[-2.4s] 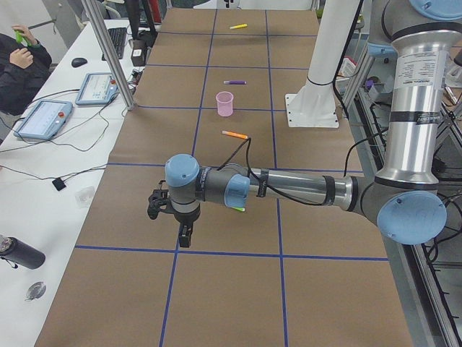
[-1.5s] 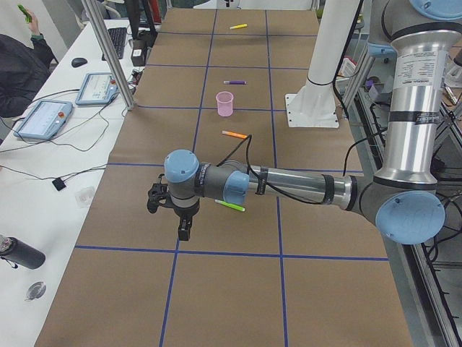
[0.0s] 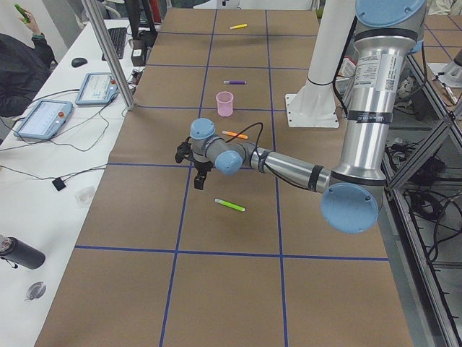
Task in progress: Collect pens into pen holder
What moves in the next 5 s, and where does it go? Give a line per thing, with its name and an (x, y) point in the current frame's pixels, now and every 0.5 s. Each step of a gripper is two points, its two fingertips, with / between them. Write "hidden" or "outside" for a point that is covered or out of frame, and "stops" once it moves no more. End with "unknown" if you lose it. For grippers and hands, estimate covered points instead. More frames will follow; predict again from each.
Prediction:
green pen: (230, 205) (230, 205) (230, 205) (230, 205) (230, 205) (230, 205) (228, 195) (226, 185) (218, 159) (204, 116) (193, 84)
robot's left gripper: (200, 188)/(208, 171) (210, 197)/(218, 180) (214, 203)/(221, 187) (217, 207)/(224, 191) (220, 207)/(225, 196) (222, 207)/(225, 198) (223, 205)/(225, 200) (223, 196)/(224, 193) (206, 156)/(208, 154) (190, 106)/(191, 104) (186, 81)/(187, 78)
robot's right gripper: (225, 7)/(228, 2) (225, 7)/(228, 2) (225, 7)/(228, 2) (225, 7)/(228, 2) (225, 7)/(228, 3) (225, 8)/(228, 3) (225, 8)/(228, 3) (224, 8)/(228, 3) (224, 10)/(227, 5) (222, 13)/(224, 8) (222, 21)/(222, 15)

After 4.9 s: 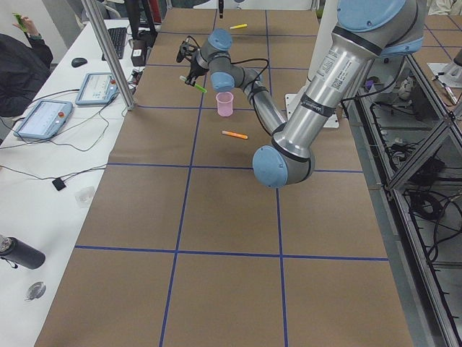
green pen: (193, 85) (193, 81) (192, 78) (192, 76) (192, 77) (193, 77) (199, 79) (207, 81) (213, 85) (218, 89) (221, 94)
yellow pen: (238, 27) (238, 27) (238, 27) (238, 27) (238, 27) (238, 27) (236, 26) (234, 25) (229, 25) (223, 23) (218, 19)
robot's left gripper: (187, 85)/(188, 82) (184, 75)/(185, 72) (185, 74)/(186, 71) (186, 75)/(187, 72) (186, 75)/(187, 72) (186, 76)/(187, 73) (186, 77)/(188, 74) (195, 78)/(197, 75) (212, 82)/(213, 79) (212, 87)/(214, 84) (213, 91)/(215, 89)
robot's right gripper: (222, 19)/(222, 13) (226, 23)/(224, 18) (234, 25)/(231, 20) (236, 28)/(232, 23) (236, 29)/(234, 25) (235, 30)/(233, 27) (234, 29)/(234, 28) (231, 28)/(230, 27) (225, 27)/(224, 26) (220, 26)/(219, 25) (217, 23)/(216, 22)

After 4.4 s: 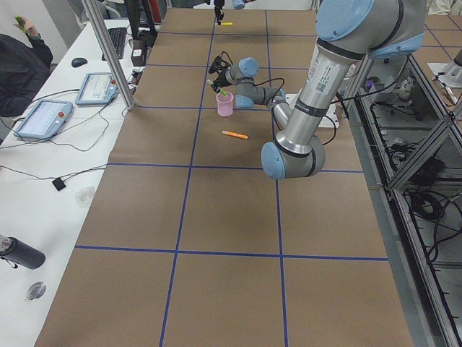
green pen: (218, 88) (220, 93) (223, 99) (224, 103) (224, 104) hidden hidden hidden hidden hidden hidden
yellow pen: (224, 24) (219, 19) (214, 15) (208, 13) (201, 17) (198, 25) (200, 35) (201, 44) (201, 47) (201, 49) (202, 51)
robot's left gripper: (212, 86)/(214, 83) (213, 91)/(214, 89) (213, 93)/(219, 82) (211, 91)/(218, 77) (206, 103)/(212, 88) (213, 112)/(217, 98) (220, 126)/(225, 112) (225, 132)/(230, 119) (225, 135)/(230, 124) (227, 136)/(231, 128) (228, 137)/(231, 131)
robot's right gripper: (220, 26)/(219, 25) (217, 23)/(216, 22) (213, 17)/(212, 17) (202, 10)/(201, 9) (194, 11)/(194, 10) (192, 23)/(191, 22) (194, 33)/(194, 33) (197, 41)/(197, 41) (197, 45)/(197, 45) stops

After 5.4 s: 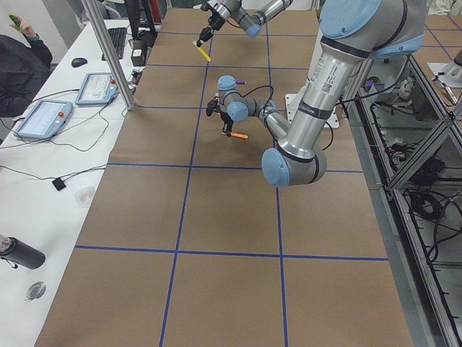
orange pen: (235, 134) (225, 128) (215, 123) (208, 122) (206, 123) (205, 124) (206, 109) (206, 95) (207, 81) (215, 86) (218, 89)
yellow pen: (202, 51) (202, 53) (208, 59) (214, 63) hidden hidden hidden hidden (224, 102) stops
robot's left gripper: (229, 135)/(230, 133) (222, 129)/(223, 127) (206, 122)/(207, 120) (199, 121)/(201, 119) (198, 123)/(199, 121) (197, 123)/(199, 121) (192, 112)/(194, 110) (189, 88)/(191, 85) (200, 78)/(201, 75) (207, 79)/(208, 76) (208, 80)/(209, 77)
robot's right gripper: (197, 47)/(197, 47) (197, 47)/(196, 47) (201, 57)/(201, 57) (211, 73)/(211, 72) (219, 81)/(218, 80) (224, 85)/(221, 81) (224, 84)/(219, 79) (219, 81)/(219, 76) (224, 80)/(226, 71) (227, 83)/(228, 74) (228, 85)/(229, 77)

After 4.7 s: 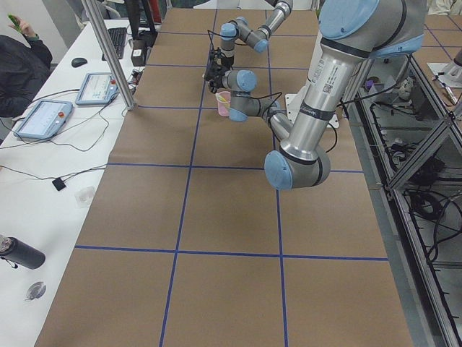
robot's left gripper: (208, 80)/(209, 77) (208, 81)/(210, 78) (208, 82)/(210, 79) (208, 83)/(210, 80) (208, 83)/(210, 80) (208, 83)/(209, 80) (208, 84)/(209, 81) (208, 85)/(209, 82) (208, 84)/(210, 81) (210, 86)/(211, 83) (209, 90)/(210, 87)
robot's right gripper: (227, 84)/(228, 75) (229, 86)/(229, 79) (229, 84)/(229, 82) (228, 84)/(229, 80) (228, 84)/(229, 80) (229, 85)/(229, 80) (229, 85)/(229, 81) (229, 84)/(229, 82) (228, 82)/(228, 80) (221, 75)/(221, 74) (218, 72)/(218, 71)

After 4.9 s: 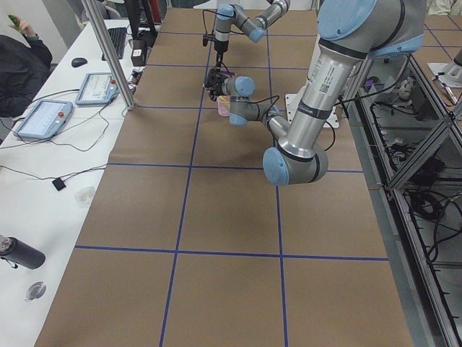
purple pen: (224, 72) (222, 70) (220, 68) (215, 66) (208, 66) (213, 72) (218, 78) (221, 86) (222, 92) (223, 97) (224, 103)
robot's left gripper: (208, 89)/(210, 87) (212, 92)/(213, 89) (216, 92)/(217, 89) (216, 94)/(222, 79) (208, 100)/(213, 83) (195, 112)/(199, 94) (193, 120)/(196, 102) (192, 123)/(195, 105) (192, 124)/(195, 106) (192, 128)/(196, 110) (188, 130)/(193, 112)
robot's right gripper: (219, 73)/(219, 72) (217, 71)/(217, 70) (216, 68)/(216, 67) (206, 61)/(206, 60) (203, 62)/(203, 61) (207, 66)/(207, 65) (214, 75)/(213, 74) (216, 82)/(215, 81) (218, 88)/(217, 87) (222, 90)/(220, 87) (224, 86)/(219, 80)

